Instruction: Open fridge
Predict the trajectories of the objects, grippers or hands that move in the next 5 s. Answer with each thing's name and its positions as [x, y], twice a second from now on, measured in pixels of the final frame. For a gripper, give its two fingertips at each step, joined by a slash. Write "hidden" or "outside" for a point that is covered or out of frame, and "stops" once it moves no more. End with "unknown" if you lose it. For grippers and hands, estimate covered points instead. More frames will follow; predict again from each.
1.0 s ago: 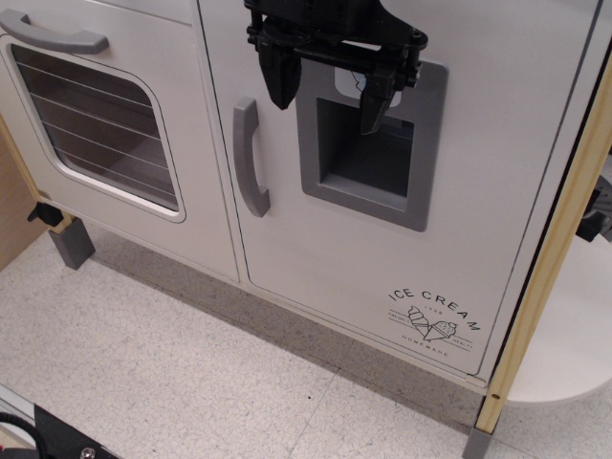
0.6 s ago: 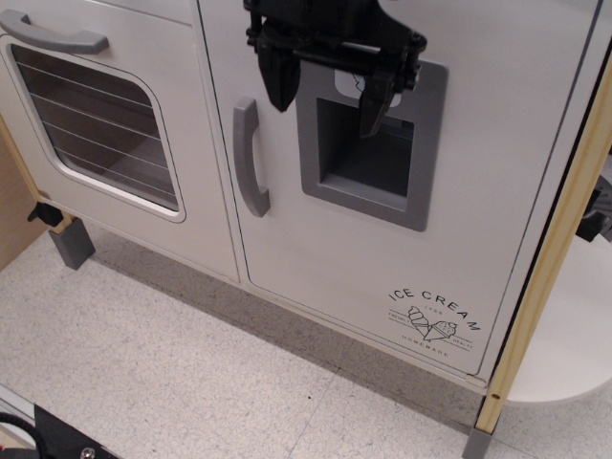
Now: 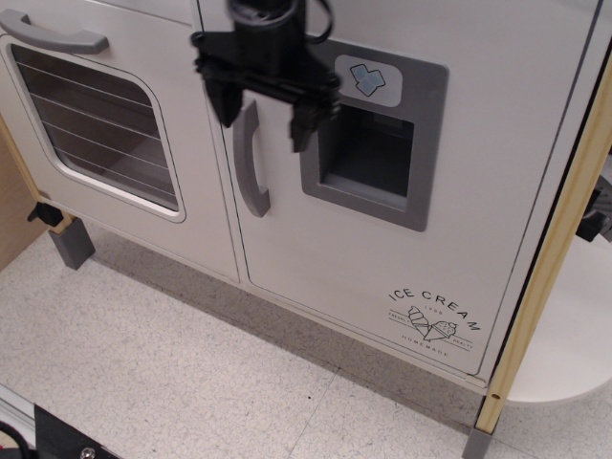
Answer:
white toy fridge door: [390, 159] [390, 159] [390, 159] [390, 159] [390, 159] [377, 170] [370, 176] [371, 173] stops
black robot gripper: [227, 126]/[298, 151] [212, 142]/[276, 167] [204, 138]/[264, 161] [209, 135]/[253, 152] [227, 142]/[247, 149] [206, 172]/[228, 179] [163, 164]/[196, 170] [88, 102]/[147, 103] [13, 40]/[98, 36] [9, 23]/[92, 26] [4, 7]/[86, 16]

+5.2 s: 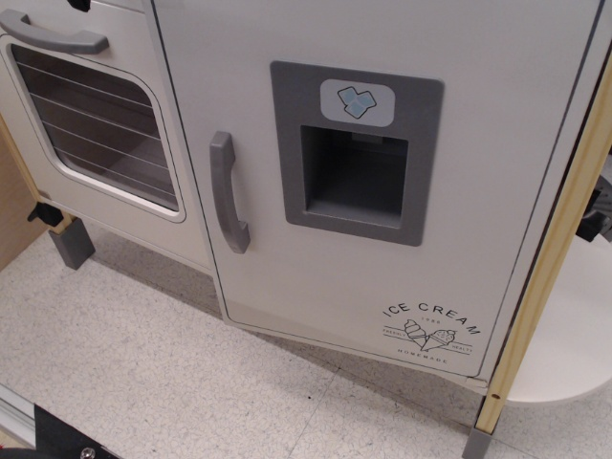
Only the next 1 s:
white toy fridge door: [372, 171] [353, 191] [335, 211]
black robot gripper: [2, 0]/[84, 11] [17, 56]/[96, 62] [31, 112]/[108, 113]

